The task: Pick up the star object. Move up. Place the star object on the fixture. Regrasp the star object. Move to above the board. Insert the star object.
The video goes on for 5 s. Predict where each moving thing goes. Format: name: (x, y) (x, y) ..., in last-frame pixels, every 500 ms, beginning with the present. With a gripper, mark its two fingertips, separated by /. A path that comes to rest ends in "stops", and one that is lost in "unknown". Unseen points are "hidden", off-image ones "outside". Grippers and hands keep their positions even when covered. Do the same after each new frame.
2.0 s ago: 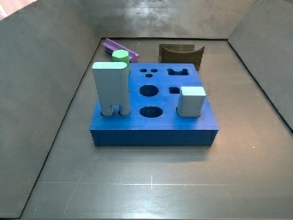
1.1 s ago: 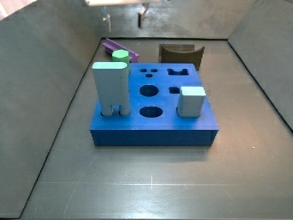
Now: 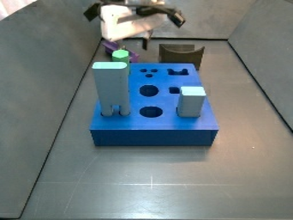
purple star peg: (121, 51) (121, 51) (122, 51) (122, 48) (122, 43) (122, 38) (121, 29) (120, 13) (122, 2) (135, 4) (147, 7)
gripper: (145, 50)/(126, 58) (138, 57)/(120, 66) (133, 59)/(125, 63) (132, 58)/(125, 62) (134, 56)/(127, 60) (134, 46)/(126, 50) (134, 35)/(125, 39) (133, 22)/(125, 25) (133, 5)/(123, 7) (141, 10)/(129, 12) (154, 16)/(141, 17)

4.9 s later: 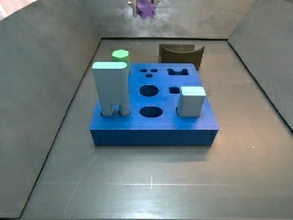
purple star peg: (145, 6) (158, 8) (171, 6) (179, 3) (180, 7) (182, 11) (183, 20) (183, 35) (183, 43) stops
gripper: (151, 15)/(138, 16) (164, 18)/(150, 19) (180, 11)/(165, 12) (189, 10)/(174, 11) (196, 10)/(181, 10) (196, 9)/(181, 9) (194, 21)/(179, 20) (192, 40)/(178, 39) (200, 44)/(170, 43) (205, 24)/(173, 24) (213, 2)/(177, 1)

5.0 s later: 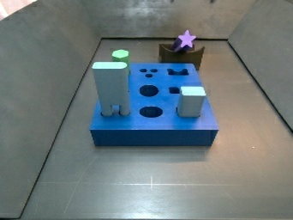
gripper: (213, 2)/(177, 1) outside outside outside outside outside outside outside (205, 15)/(173, 15) (202, 34)/(172, 34) (192, 44)/(179, 44)

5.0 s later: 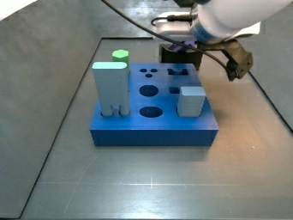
purple star peg: (183, 44) (184, 25) (184, 6) hidden hidden hidden hidden (144, 2) (140, 5) (126, 25) (121, 40)
gripper: (192, 44)/(179, 44) (193, 22)/(179, 23) outside outside outside outside outside outside outside outside (130, 23)/(109, 22)

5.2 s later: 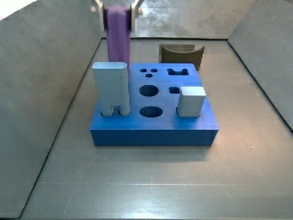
purple star peg: (119, 46) (114, 53) (114, 54) (114, 54) (115, 54) (115, 54) (115, 53) (115, 53) (116, 58) (117, 64) (117, 70)
gripper: (130, 32)/(110, 31) (125, 37)/(105, 39) (120, 36)/(101, 40) (120, 35)/(103, 41) (122, 36)/(106, 42) (122, 35)/(106, 41) (122, 35)/(106, 40) (123, 34)/(106, 39) (125, 35)/(108, 41) (120, 39)/(103, 44) (124, 52)/(108, 58)

